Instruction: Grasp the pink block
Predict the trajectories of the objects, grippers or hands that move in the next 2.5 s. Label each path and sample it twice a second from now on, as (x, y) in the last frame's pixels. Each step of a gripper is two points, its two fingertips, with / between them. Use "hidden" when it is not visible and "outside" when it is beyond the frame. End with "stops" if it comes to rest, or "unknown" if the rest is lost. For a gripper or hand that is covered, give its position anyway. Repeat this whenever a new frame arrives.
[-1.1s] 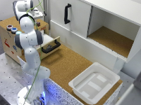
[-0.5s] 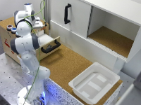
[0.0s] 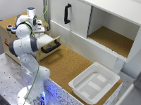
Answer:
gripper: (39, 35)/(31, 36) (39, 34)/(31, 36) (41, 34)/(34, 36) (40, 36)/(33, 38) (40, 38)/(33, 41) (41, 39)/(35, 42)

